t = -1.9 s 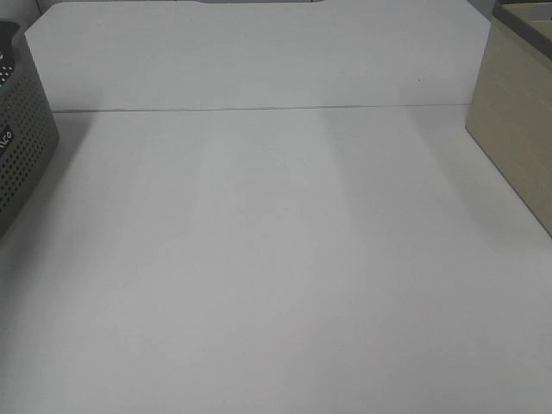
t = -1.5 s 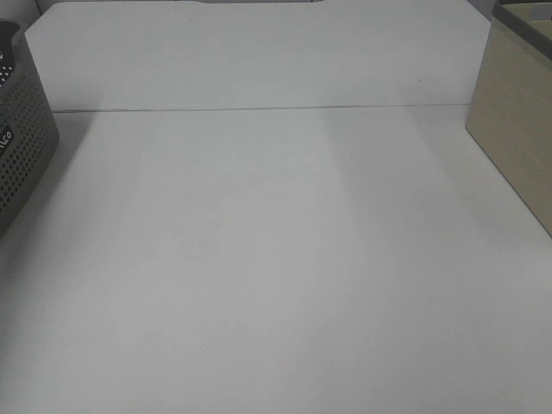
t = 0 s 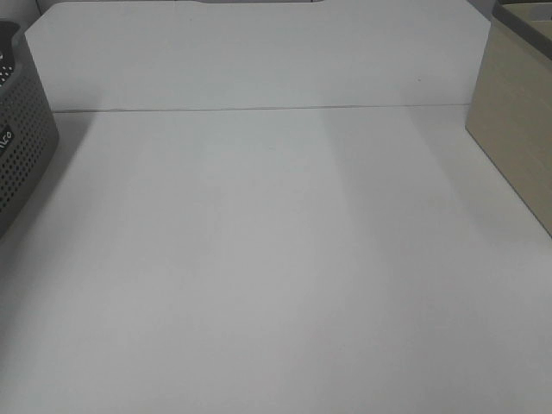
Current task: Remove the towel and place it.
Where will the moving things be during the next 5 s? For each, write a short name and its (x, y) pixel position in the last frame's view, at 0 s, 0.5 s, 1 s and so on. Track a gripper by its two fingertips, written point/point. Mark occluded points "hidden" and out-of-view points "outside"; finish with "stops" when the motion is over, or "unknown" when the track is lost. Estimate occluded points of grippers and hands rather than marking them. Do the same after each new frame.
blue towel: hidden hidden hidden hidden (48, 62) (87, 69) (121, 75) (135, 77) (135, 78) (123, 87) (120, 84)
right gripper: outside outside outside outside outside outside (422, 121)/(458, 90) (329, 125)/(360, 98) (240, 146)/(270, 112) (185, 160)/(213, 129) (192, 145)/(203, 132)

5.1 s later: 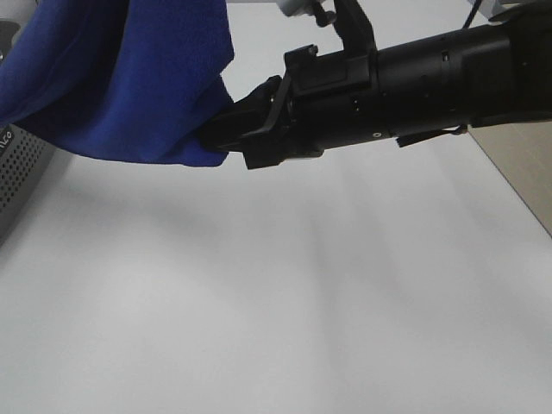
blue towel: (121, 83) (187, 112) (288, 126) (322, 125) (317, 129) (303, 102) (278, 59) (257, 72) (236, 85) (228, 88) (236, 80)
right gripper: (198, 138)/(204, 131) (297, 175)/(297, 163) (467, 116)/(457, 105) outside outside outside outside outside outside outside outside

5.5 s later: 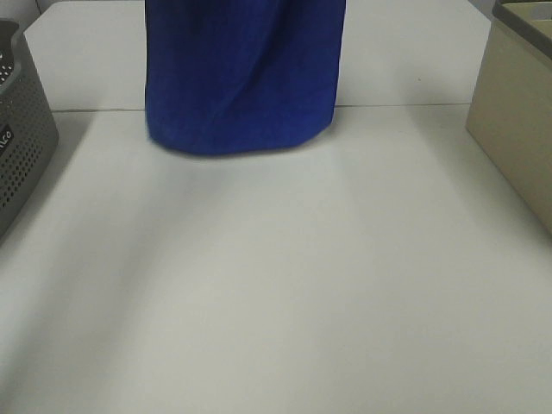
blue towel: (242, 72) (288, 54) (291, 69) (287, 105) (284, 144) (278, 183) (268, 223) (260, 270) (271, 290) (273, 294) (273, 294)
left gripper: outside outside outside outside outside (60, 212)/(72, 206) (29, 309)/(44, 304) (17, 412)/(30, 411) outside outside outside
right gripper: outside outside outside outside outside (450, 204)/(459, 207) (452, 281)/(462, 283) (464, 380)/(475, 382) outside outside outside

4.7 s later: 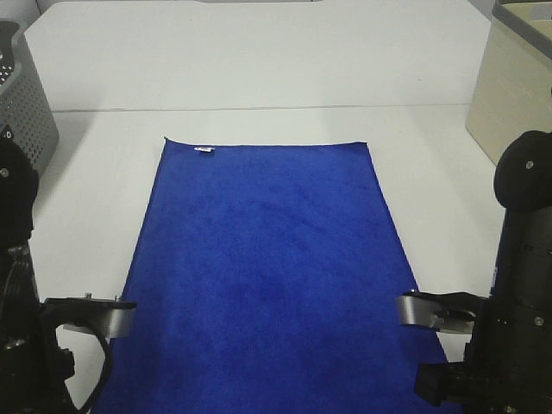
left gripper: outside outside outside outside outside outside (72, 329)/(119, 343) (51, 194)/(96, 198) (51, 117)/(91, 116) (110, 131)/(143, 128) (135, 153)/(166, 148)
right gripper: outside outside outside outside outside outside (422, 288)/(468, 280) (414, 144)/(465, 141) (411, 81)/(449, 93) (377, 116)/(410, 127) (367, 143)/(397, 152)

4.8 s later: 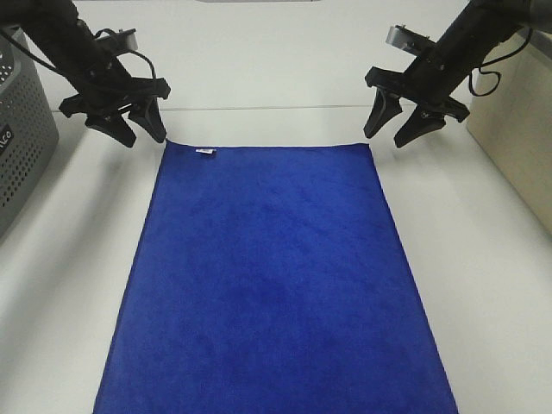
blue towel: (273, 294) (273, 294) (273, 294) (273, 294) (273, 294) (273, 294) (282, 289) (289, 279) (297, 270) (298, 266) (299, 264)
left gripper: (130, 146)/(161, 141) (143, 164)/(172, 158) (150, 163)/(179, 158) (153, 163)/(181, 158) (175, 160)/(199, 159) (186, 161)/(191, 160) (189, 147)/(194, 144) (204, 123)/(208, 119) (220, 98)/(224, 94) stops
right gripper: (367, 136)/(398, 146) (366, 152)/(394, 162) (361, 151)/(388, 160) (353, 148)/(380, 157) (325, 149)/(354, 155) (344, 158)/(350, 158) (360, 148)/(365, 148) (356, 121)/(360, 123) (349, 92)/(352, 96) (347, 87)/(350, 91) (346, 86)/(350, 90)

